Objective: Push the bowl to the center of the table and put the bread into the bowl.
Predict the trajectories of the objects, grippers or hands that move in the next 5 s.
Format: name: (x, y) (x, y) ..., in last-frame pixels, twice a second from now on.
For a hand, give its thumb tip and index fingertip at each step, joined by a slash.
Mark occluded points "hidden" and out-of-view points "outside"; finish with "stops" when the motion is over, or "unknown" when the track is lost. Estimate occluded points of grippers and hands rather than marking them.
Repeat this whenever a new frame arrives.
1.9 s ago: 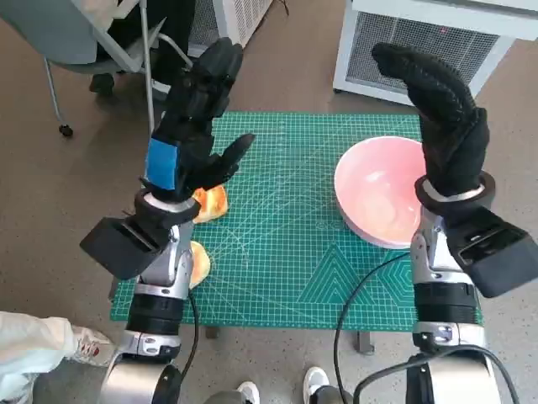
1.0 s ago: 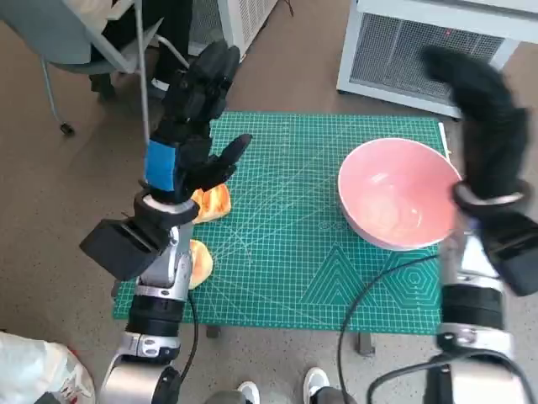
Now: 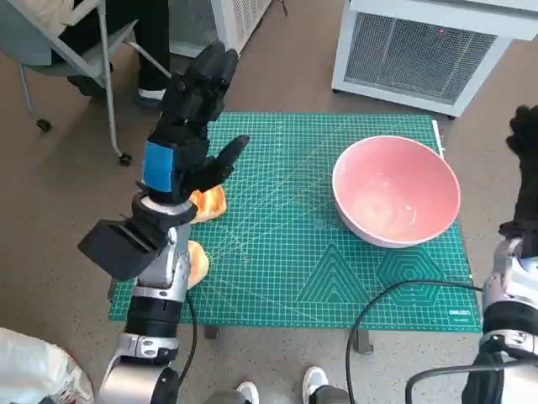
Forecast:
pink bowl: (398, 192) (398, 192) (390, 192) (371, 194) (342, 196) (318, 196) stops
hand on the left: (247, 137)/(234, 51) (240, 136)/(226, 51) (232, 137)/(217, 53) (222, 141)/(205, 57) (213, 146)/(191, 65) (208, 148)/(182, 69) (198, 156)/(179, 82) (187, 164)/(175, 94) (179, 182)/(186, 117) (184, 194)/(200, 136) (191, 203)/(211, 151)
hand on the right: (536, 130)/(518, 113) (535, 147)/(498, 139) (505, 150)/(465, 149) (462, 145)/(429, 147) (434, 125)/(400, 130) (404, 119)/(373, 125) (423, 91)/(380, 89) (441, 64)/(388, 54) (453, 114)/(356, 57) (455, 136)/(350, 70) (454, 142)/(351, 76)

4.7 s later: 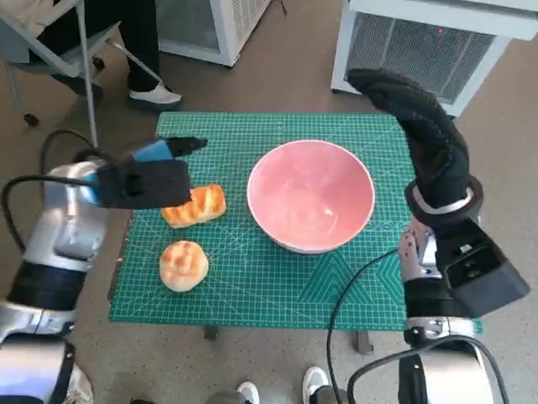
oblong golden bread: (194, 205) (194, 205) (194, 205) (193, 208) (192, 191) (190, 139) (235, 113) (277, 143) (308, 179) (311, 190) (314, 202)
hand on the left: (187, 199)/(206, 142) (194, 206)/(214, 157) (198, 215)/(221, 172) (198, 220)/(221, 182) (198, 202)/(219, 164) (198, 157)/(214, 110) (241, 139)/(265, 85) (276, 165)/(308, 120) (292, 195)/(329, 158) (254, 201)/(291, 149) (216, 207)/(253, 139)
hand on the right: (454, 141)/(350, 77) (455, 143)/(352, 76) (454, 142)/(351, 76) (455, 143)/(354, 76) (455, 144)/(355, 76) (457, 145)/(358, 76) (460, 145)/(361, 75) (462, 146)/(364, 75) (465, 148)/(366, 76) (468, 149)/(369, 78) (471, 151)/(371, 80)

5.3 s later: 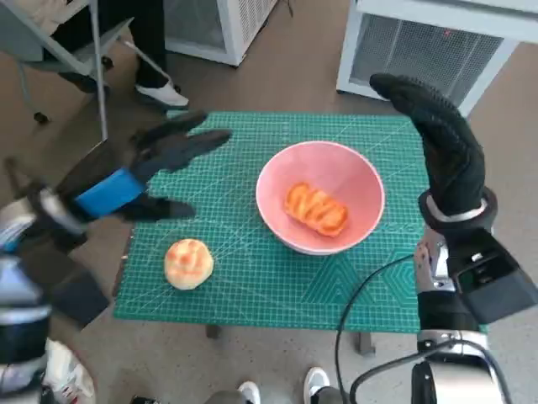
round bread bun: (186, 265) (186, 265) (186, 265) (186, 265) (186, 265) (179, 249) (190, 174) (231, 166) (277, 177) (293, 204) (297, 224)
hand on the left: (193, 211)/(230, 134) (159, 263)/(197, 198) (163, 283)/(202, 226) (173, 289)/(206, 239) (178, 286)/(207, 245) (173, 270)/(199, 231) (184, 204)/(204, 157) (220, 192)/(248, 149) (262, 198)/(300, 160) (285, 197)/(328, 149) (298, 158)/(321, 82)
hand on the right: (472, 151)/(372, 81) (465, 151)/(367, 82) (462, 149)/(363, 81) (464, 150)/(365, 81) (465, 150)/(366, 81) (465, 150)/(366, 81) (464, 150)/(365, 81) (466, 149)/(366, 80) (467, 148)/(368, 79) (476, 146)/(375, 77) (486, 140)/(381, 72)

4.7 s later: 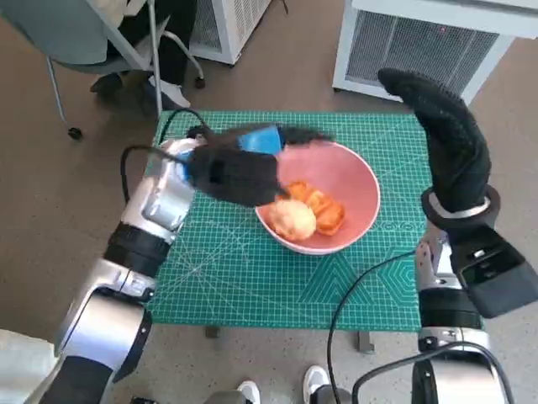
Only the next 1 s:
round bread bun: (292, 219) (301, 227) (301, 227)
hand on the left: (288, 195)/(332, 139) (305, 134)/(314, 45) (288, 120)/(280, 40)
hand on the right: (481, 145)/(380, 76) (489, 137)/(382, 70) (493, 120)/(383, 53)

